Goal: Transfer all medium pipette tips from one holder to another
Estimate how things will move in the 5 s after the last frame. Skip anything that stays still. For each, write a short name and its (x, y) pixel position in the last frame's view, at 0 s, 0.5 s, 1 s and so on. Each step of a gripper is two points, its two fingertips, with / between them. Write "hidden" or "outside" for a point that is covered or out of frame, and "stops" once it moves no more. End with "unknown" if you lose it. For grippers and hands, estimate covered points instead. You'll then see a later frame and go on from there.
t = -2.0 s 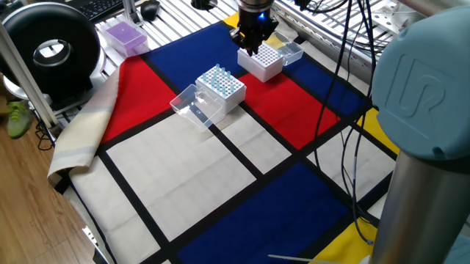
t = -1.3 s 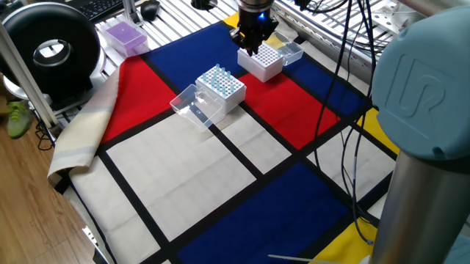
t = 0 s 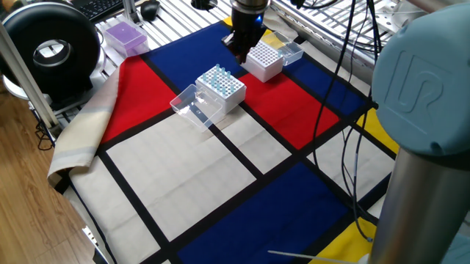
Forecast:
gripper: (236, 64)/(241, 61) (228, 69)/(234, 66) (225, 72)/(230, 70) (224, 72)/(229, 70) (226, 73)/(232, 71) (229, 76)/(234, 74) (228, 81)/(236, 79) (229, 85)/(237, 82) (230, 87)/(238, 85) stops

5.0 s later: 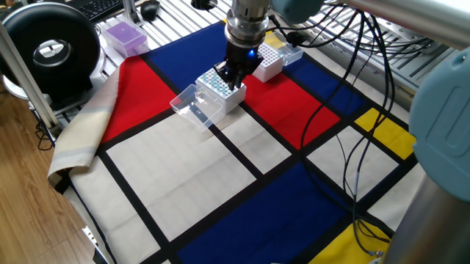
light blue pipette tip: (232, 92) (232, 92) (234, 92) (234, 92) (235, 89) (234, 84) (234, 84) (234, 84) (263, 61) (264, 62) (271, 57)
gripper: (231, 88)/(238, 86) (231, 90)/(238, 88) (231, 90)/(238, 88) (232, 90)/(237, 88) (233, 89)/(237, 87) (234, 87)/(238, 85) (234, 82)/(238, 81) (232, 73)/(236, 72) (241, 64)/(244, 63) (256, 56)/(258, 54) (264, 55)/(266, 54)

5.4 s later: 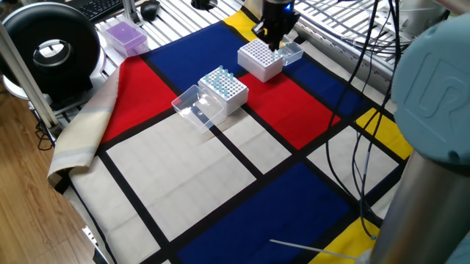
light blue pipette tip: (276, 54) (276, 54) (276, 54) (269, 48) (264, 47) (262, 48) (262, 50) (262, 51) (263, 51) stops
gripper: (273, 49)/(275, 48) (276, 42)/(277, 41) (273, 40)/(274, 39) (267, 40)/(269, 40) (264, 41)/(265, 41) (262, 42)/(263, 41) (261, 43)/(262, 43) (262, 45)/(264, 45) (264, 46)/(265, 46) stops

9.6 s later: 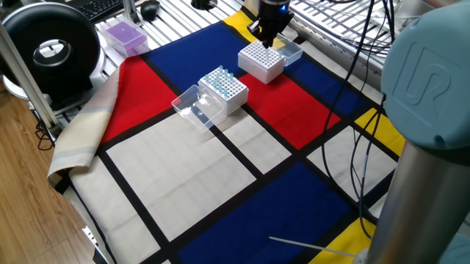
light blue pipette tip: (267, 52) (266, 54) (265, 54) (265, 54) (267, 57) (267, 57) (267, 56) (259, 46) stops
gripper: (266, 46)/(267, 45) (265, 47)/(266, 47) (265, 49)/(266, 48) (265, 51)/(266, 50) (266, 51)/(267, 51) (265, 46)/(265, 46) (259, 40)/(260, 39) (256, 38)/(257, 37) (257, 39)/(257, 39) (259, 42)/(260, 41) (261, 44)/(262, 44)

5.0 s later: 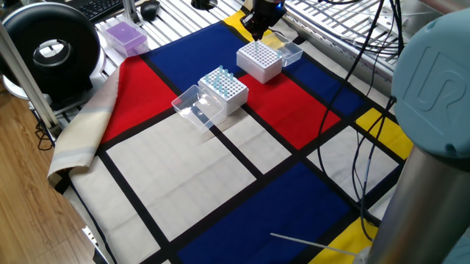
light blue pipette tip: (256, 45) (256, 45) (262, 52) (262, 52) (262, 52) (264, 58) (264, 58) (264, 62) stops
gripper: (258, 41)/(259, 41) (261, 44)/(261, 44) (262, 46)/(263, 46) (264, 48)/(265, 47) (265, 49)/(266, 48) (261, 53)/(269, 50) (263, 56)/(271, 53) (261, 58)/(268, 55) (249, 60)/(255, 58) (234, 66)/(242, 63) (228, 74)/(239, 71)

